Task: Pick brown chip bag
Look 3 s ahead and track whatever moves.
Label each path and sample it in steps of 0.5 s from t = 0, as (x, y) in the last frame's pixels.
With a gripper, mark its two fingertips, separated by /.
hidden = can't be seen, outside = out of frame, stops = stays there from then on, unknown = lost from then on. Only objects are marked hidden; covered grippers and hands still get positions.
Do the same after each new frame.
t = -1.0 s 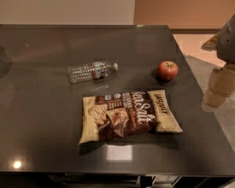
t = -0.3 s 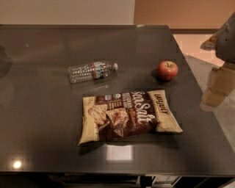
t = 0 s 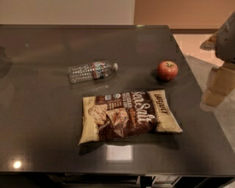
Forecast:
robot gripper: (206, 109)/(201, 47) (173, 113)/(174, 60) (152, 119)/(156, 72) (136, 127)/(143, 83) (130, 128)/(136, 92) (129, 125)/(134, 99) (127, 123)/(131, 105)

